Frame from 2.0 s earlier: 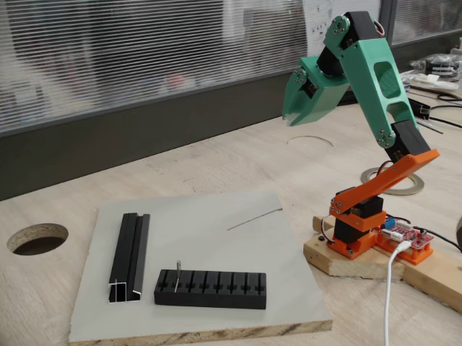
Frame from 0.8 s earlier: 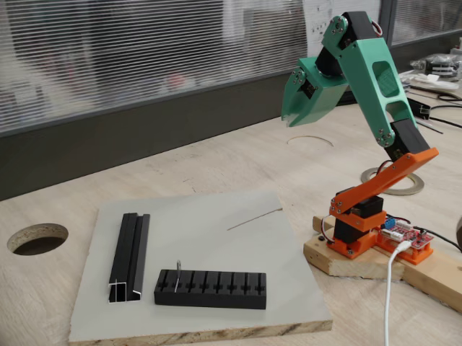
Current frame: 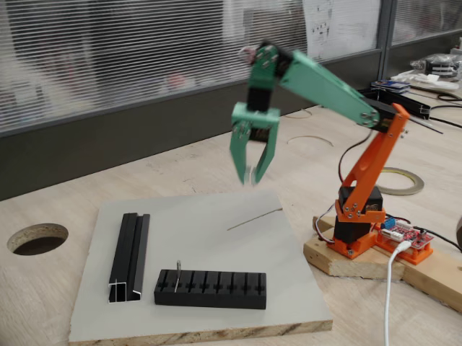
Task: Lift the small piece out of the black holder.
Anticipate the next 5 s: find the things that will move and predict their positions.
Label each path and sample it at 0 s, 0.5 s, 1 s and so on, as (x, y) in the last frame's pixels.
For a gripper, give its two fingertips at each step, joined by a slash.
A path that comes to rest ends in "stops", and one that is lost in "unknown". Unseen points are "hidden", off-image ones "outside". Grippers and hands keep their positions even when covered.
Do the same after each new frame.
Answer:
gripper: (268, 193)/(270, 190) (216, 238)/(217, 235) (210, 238)/(211, 235) (210, 239)/(211, 236) (210, 239)/(211, 236) (195, 239)/(203, 228) (194, 248)/(201, 236) (198, 264)/(206, 251) (199, 267)/(208, 254) (189, 276)/(198, 262) (186, 275)/(196, 262)

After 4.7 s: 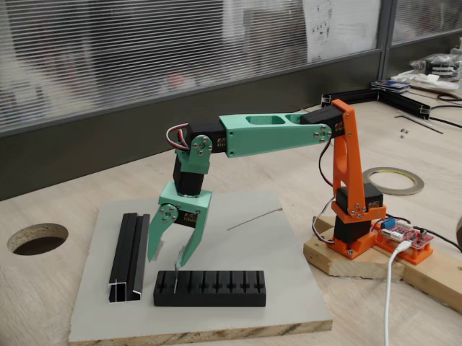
gripper: (182, 276)/(192, 262) (186, 275)/(196, 262) (186, 275)/(196, 262) (186, 275)/(196, 262) (191, 278)/(200, 264) (190, 278)/(200, 264) (190, 278)/(200, 264) (190, 277)/(195, 271) (190, 277)/(194, 272) (194, 284)/(198, 279) (194, 284)/(198, 279)

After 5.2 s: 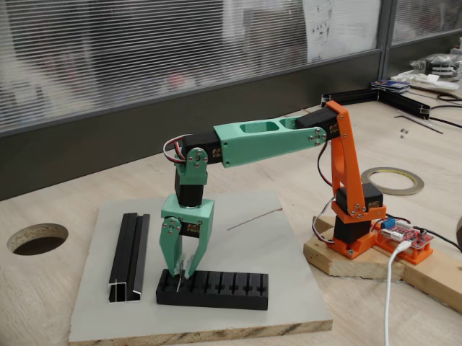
small metal piece: (180, 277) (180, 277) (180, 277) (181, 277) (181, 278) (173, 269) (163, 239) (165, 190) (176, 138) (182, 117) (185, 114)
black slotted holder: (212, 290) (212, 290) (212, 290) (214, 289) (214, 288) (207, 286) stops
gripper: (194, 284)/(198, 279) (194, 285)/(198, 279) (194, 285)/(198, 279) (193, 284)/(195, 281) (193, 284)/(195, 281) (189, 280)/(191, 278) (168, 248)/(170, 246) (164, 198)/(166, 197) (174, 149)/(176, 149) (182, 128)/(183, 128) (182, 128)/(184, 128)

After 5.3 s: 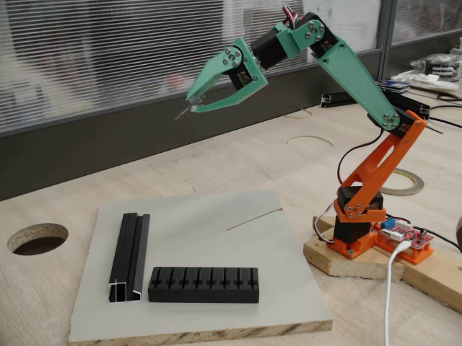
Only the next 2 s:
small metal piece: (187, 110) (187, 110) (187, 114) (188, 130) (188, 130)
gripper: (185, 121)/(187, 121) (185, 121)/(187, 121) (186, 127)/(188, 128) (188, 141)/(191, 141) (189, 140)/(191, 141)

